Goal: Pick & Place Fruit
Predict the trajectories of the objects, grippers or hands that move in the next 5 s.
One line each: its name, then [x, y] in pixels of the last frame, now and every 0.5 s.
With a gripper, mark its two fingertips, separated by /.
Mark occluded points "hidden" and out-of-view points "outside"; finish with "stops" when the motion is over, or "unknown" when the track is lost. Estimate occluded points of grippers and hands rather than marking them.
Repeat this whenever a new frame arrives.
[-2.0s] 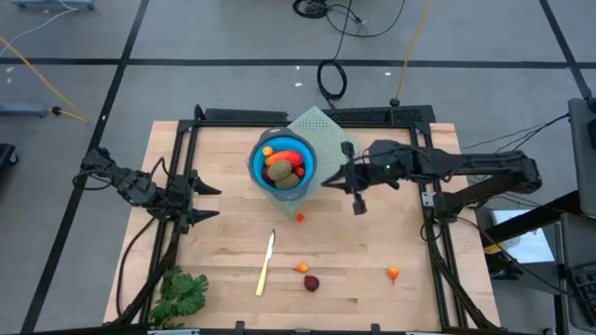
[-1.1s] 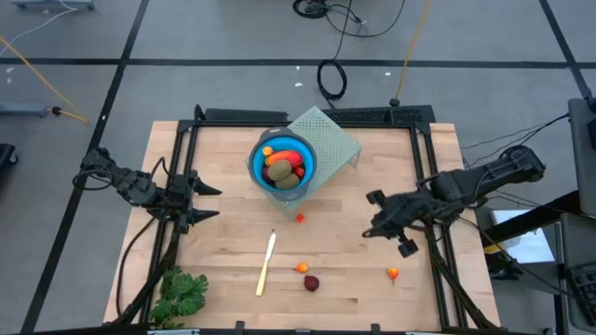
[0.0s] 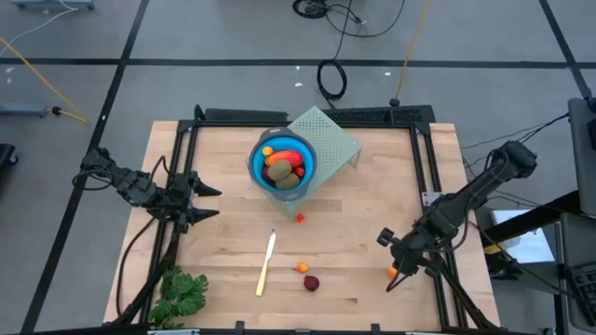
small orange pepper: [393, 273] [393, 273] [393, 273] hidden hidden hidden hidden hidden [355, 253] [325, 242] [316, 226]
right gripper: [392, 258]/[401, 265] [389, 262]/[404, 272] [388, 265]/[404, 275] [387, 268]/[403, 276] [387, 270]/[400, 276] [388, 271]/[398, 276] [388, 271]/[398, 276] [380, 263]/[389, 269] [351, 249]/[357, 258] [322, 237]/[326, 247] [313, 220]/[314, 231]

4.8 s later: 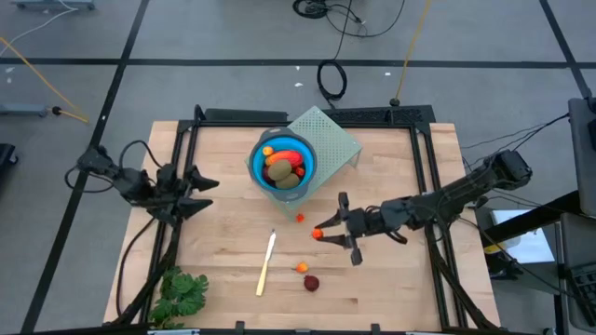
small orange pepper: [318, 234] [313, 214] [312, 203] stops
left gripper: [220, 182]/[213, 201] [234, 183]/[234, 205] [257, 189]/[260, 216] [284, 191]/[288, 218] [305, 190]/[309, 218] [311, 189]/[315, 215] [318, 191]/[321, 215] stops
right gripper: [315, 227]/[317, 239] [311, 208]/[311, 220] [310, 198]/[310, 208] stops

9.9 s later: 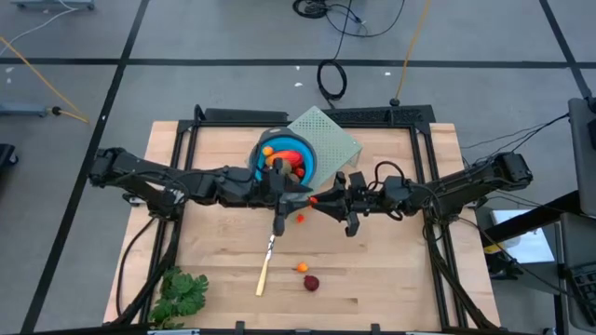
small orange pepper: [313, 200] [312, 201] [312, 201] [311, 202] [292, 187] [283, 157] [281, 150] stops
left gripper: [313, 190]/[311, 204] [313, 192]/[311, 203] [312, 195]/[311, 203] [312, 197]/[311, 202] [295, 181]/[293, 186] [288, 154]/[286, 157] [285, 145]/[282, 149] [284, 141]/[281, 146] [285, 144]/[281, 150] [285, 142]/[279, 152] [283, 131]/[287, 142]
right gripper: [311, 195]/[311, 206] [311, 195]/[311, 206] [311, 195]/[311, 206] [311, 195]/[311, 206] [309, 199]/[311, 209] [311, 215]/[311, 217] [313, 224]/[313, 226] [314, 230]/[315, 232] stops

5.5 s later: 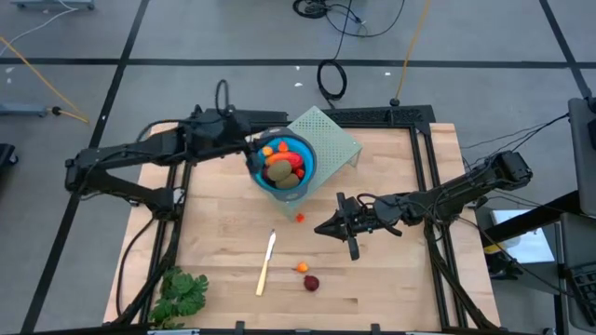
left gripper: [270, 136]/[271, 141] [263, 138]/[263, 140] [263, 145]/[263, 148] [263, 153]/[263, 155] [261, 164]/[261, 166] [258, 182]/[258, 184] [250, 192]/[250, 194] [237, 193]/[237, 196] [228, 195]/[228, 197] [224, 195]/[224, 198] [221, 195]/[221, 197]
right gripper: [314, 230]/[315, 232] [314, 230]/[315, 232] [314, 230]/[315, 232] [314, 230]/[315, 232] [314, 230]/[315, 232] [314, 230]/[315, 232] [314, 230]/[315, 232] [314, 230]/[315, 232] [314, 230]/[315, 232] [315, 236]/[316, 238] [318, 251]/[319, 254]

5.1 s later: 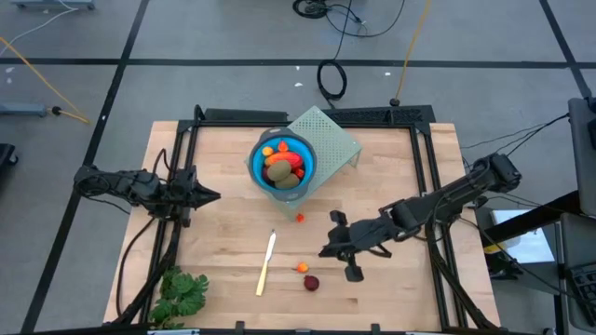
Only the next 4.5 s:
right gripper: [319, 254]/[319, 257] [314, 267]/[316, 271] [312, 269]/[316, 278] [311, 264]/[316, 278] [309, 262]/[315, 277] [305, 259]/[311, 276] [304, 258]/[309, 275] [303, 260]/[308, 275] [303, 263]/[307, 274] [304, 266]/[306, 274]

